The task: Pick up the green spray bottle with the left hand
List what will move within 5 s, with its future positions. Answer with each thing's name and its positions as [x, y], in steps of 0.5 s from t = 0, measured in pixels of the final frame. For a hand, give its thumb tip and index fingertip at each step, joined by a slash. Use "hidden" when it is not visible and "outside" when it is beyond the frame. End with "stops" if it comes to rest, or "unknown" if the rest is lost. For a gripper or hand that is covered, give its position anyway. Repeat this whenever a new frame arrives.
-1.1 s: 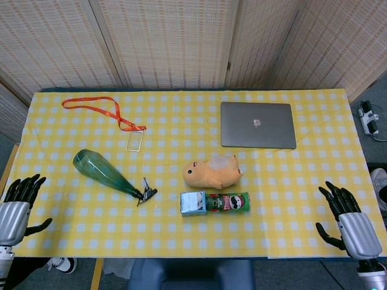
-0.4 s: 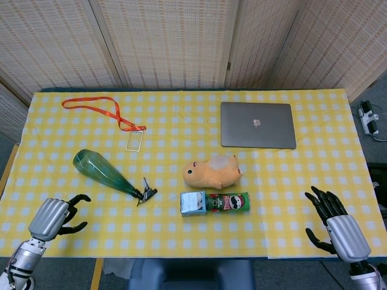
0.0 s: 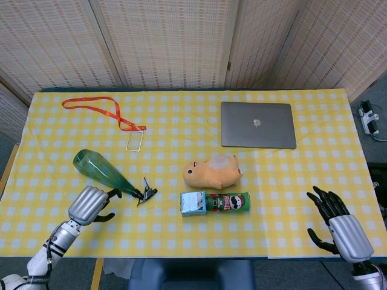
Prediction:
green spray bottle: [109, 174] [109, 174] [109, 174] [106, 170] [115, 167] [98, 169] [94, 180] [94, 179] [94, 178] [94, 175] [91, 170]
left robot hand: [114, 214]/[120, 197] [126, 198]/[135, 179] [123, 194]/[132, 175] [121, 190]/[128, 173] [122, 183]/[121, 167] [94, 177]/[88, 159] [89, 184]/[84, 167] [91, 183]/[86, 169] [93, 183]/[88, 169] [92, 180]/[83, 158] [90, 179]/[74, 150]
right robot hand: [308, 229]/[307, 193] [314, 226]/[315, 190] [319, 225]/[320, 188] [317, 227]/[318, 190] [314, 230]/[314, 193] [313, 230]/[314, 193] [314, 232]/[315, 194] [314, 233]/[315, 195] stops

